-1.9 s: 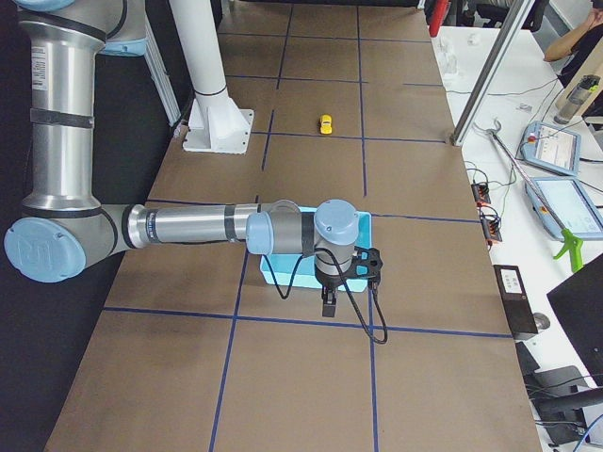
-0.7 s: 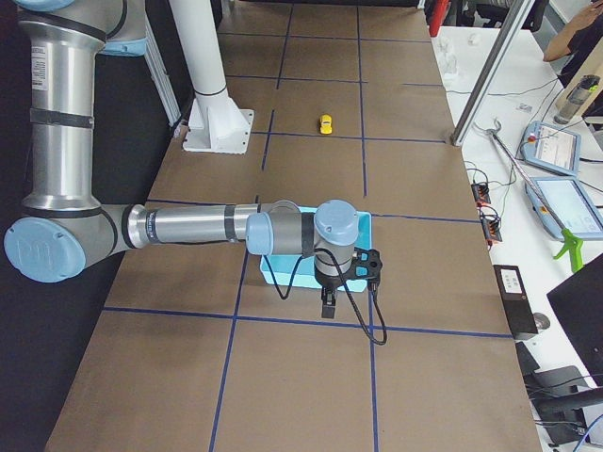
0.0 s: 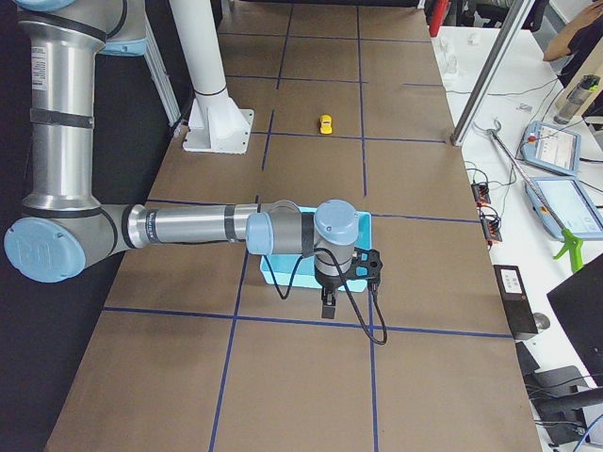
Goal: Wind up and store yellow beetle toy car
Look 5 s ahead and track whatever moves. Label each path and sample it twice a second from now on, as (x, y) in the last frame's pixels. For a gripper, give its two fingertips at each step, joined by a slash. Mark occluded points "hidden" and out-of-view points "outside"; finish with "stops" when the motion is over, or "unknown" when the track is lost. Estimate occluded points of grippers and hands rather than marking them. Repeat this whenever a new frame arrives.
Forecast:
robot's left gripper: outside outside (361, 8)/(352, 15) (359, 35)/(345, 39) (337, 73)/(319, 73) (322, 92)/(302, 90) (328, 99)/(308, 98) (335, 109)/(315, 109) (335, 118)/(315, 120) stops

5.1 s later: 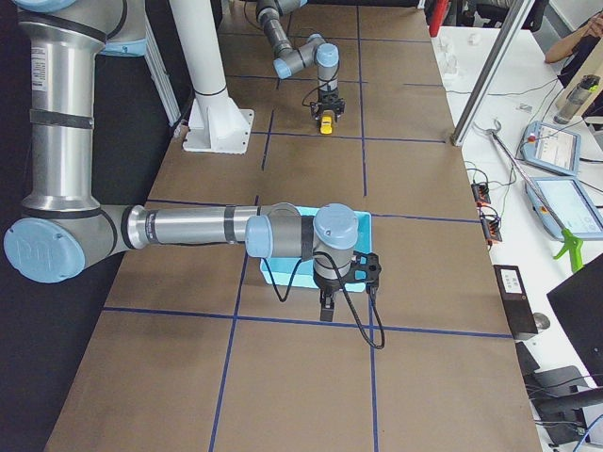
robot's left gripper: (336, 122)/(318, 124) (332, 125)/(322, 126) (336, 123)/(326, 123) (341, 126)/(331, 126) stops

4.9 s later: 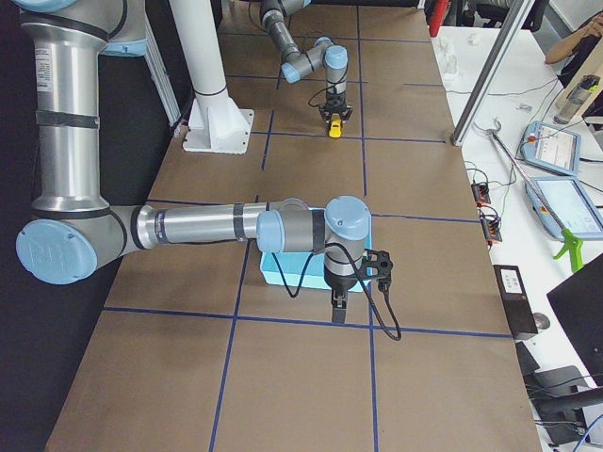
yellow beetle toy car: (335, 128) (335, 127) (334, 126) (334, 125) (334, 123) (334, 122) (334, 120) (333, 119) stops
robot's left gripper: (340, 129)/(330, 128) (340, 128)/(330, 128) (339, 127)/(330, 127) (339, 126)/(329, 126) (339, 124)/(330, 124) (339, 124)/(329, 123) (338, 122)/(329, 121) (338, 120)/(328, 120) stops
robot's right gripper: (338, 286)/(337, 319) (345, 289)/(345, 321) (331, 289)/(328, 321) (332, 287)/(329, 319) (334, 286)/(332, 318) (334, 285)/(333, 317) (335, 284)/(333, 316) (336, 283)/(335, 315) (342, 283)/(342, 314) (344, 281)/(344, 313) (350, 276)/(351, 307)

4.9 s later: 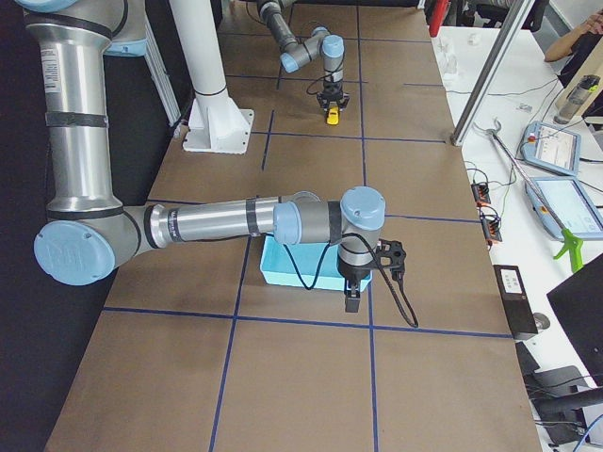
yellow beetle toy car: (333, 115) (332, 116) (331, 118) (330, 131) (326, 172) (325, 194) (325, 209) stops
robot's left gripper: (338, 117)/(328, 116) (337, 115)/(328, 115) (337, 114)/(327, 114) (341, 111)/(322, 111) (342, 110)/(323, 110) (342, 110)/(323, 110) (346, 106)/(327, 106) (368, 80)/(349, 83) (380, 40)/(364, 45) (373, 13)/(362, 19) outside
robot's right gripper: (348, 278)/(348, 310) (353, 273)/(354, 304) (349, 279)/(348, 310) (344, 282)/(343, 314) (343, 283)/(342, 314) (340, 279)/(336, 311) (359, 243)/(358, 272) (372, 198)/(379, 223) (364, 167)/(382, 186) (349, 164)/(376, 174) (318, 176)/(343, 181)

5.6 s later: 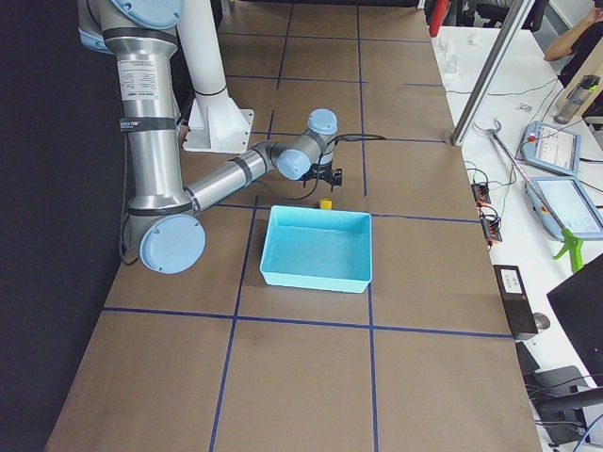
yellow beetle toy car: (325, 209) (325, 209) (325, 209) (325, 209) (325, 208) (324, 205) (323, 203) (324, 206) (326, 214) (328, 223) (327, 233)
robot's right gripper: (306, 188)/(330, 191) (308, 198)/(332, 200) (313, 203)/(337, 204) (312, 205)/(336, 206) (313, 208)/(337, 208) (309, 208)/(332, 209) (314, 208)/(326, 208) (324, 184)/(336, 184) (327, 165)/(340, 166) (325, 201)/(339, 201) (322, 236)/(337, 236)

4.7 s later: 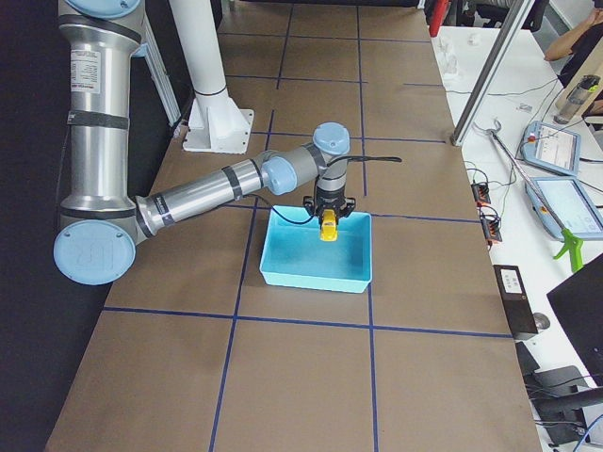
yellow beetle toy car: (329, 226) (326, 238) (322, 247) (315, 249) (308, 250) (305, 250) (305, 250) (305, 250) hidden hidden hidden
robot's right gripper: (322, 219)/(337, 219) (323, 243)/(337, 243) (315, 243)/(327, 244) (304, 245)/(317, 247) (301, 244)/(314, 246) (296, 232)/(322, 235) (308, 229)/(336, 238) (316, 246)/(339, 267) (317, 258)/(327, 289) (316, 278)/(318, 312) (323, 276)/(320, 310)

